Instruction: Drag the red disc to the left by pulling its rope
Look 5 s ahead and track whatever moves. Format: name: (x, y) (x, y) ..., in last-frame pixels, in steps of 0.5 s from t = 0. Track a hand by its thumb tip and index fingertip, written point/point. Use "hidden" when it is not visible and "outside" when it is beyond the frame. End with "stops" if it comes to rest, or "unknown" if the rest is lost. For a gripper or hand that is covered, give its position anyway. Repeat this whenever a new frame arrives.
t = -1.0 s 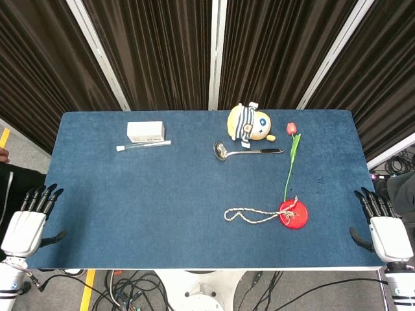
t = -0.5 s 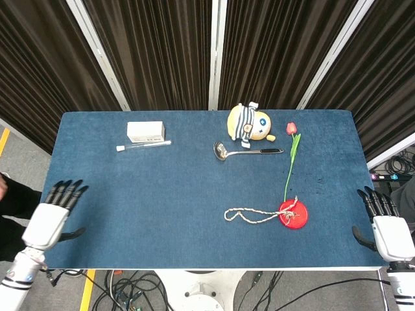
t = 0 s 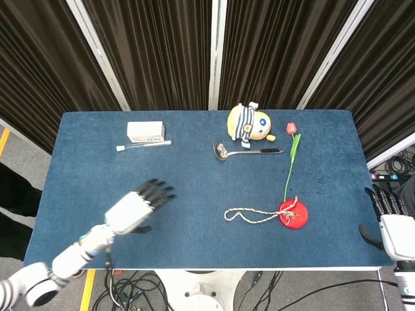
red disc: (293, 214) (293, 214) (293, 214) (293, 214) (293, 214) (292, 214) (285, 214) (242, 210) (170, 203) (123, 198) (104, 196)
braided beige rope: (263, 214) (263, 214) (263, 214) (263, 214) (262, 213) (259, 211) (250, 208) (206, 201) (133, 191) (89, 186) (81, 185)
left hand: (151, 228)/(175, 196) (193, 237)/(226, 216) (208, 237)/(241, 218) (206, 235)/(238, 218) (206, 234)/(237, 217) (205, 230)/(232, 214) (203, 220)/(213, 212) (162, 209)/(171, 200) (88, 200)/(94, 189) (48, 194)/(54, 182) (57, 187)/(62, 176)
right hand: (361, 225)/(365, 188) (363, 226)/(369, 189) (365, 226)/(372, 189) (367, 226)/(374, 189) (368, 226)/(375, 190) (367, 227)/(374, 190) (367, 226)/(374, 190) (365, 226)/(372, 190) (362, 225)/(368, 189) (358, 226)/(364, 189) (358, 226)/(363, 190)

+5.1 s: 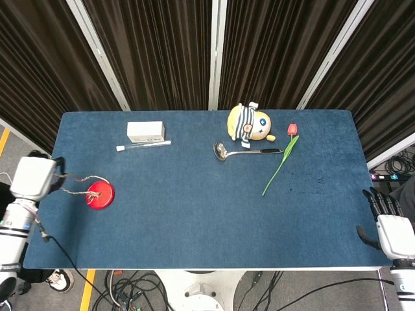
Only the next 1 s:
braided beige rope: (80, 185) (101, 178) (112, 179)
left hand: (59, 186)/(64, 175) (108, 196)/(117, 153) (86, 203)/(92, 159)

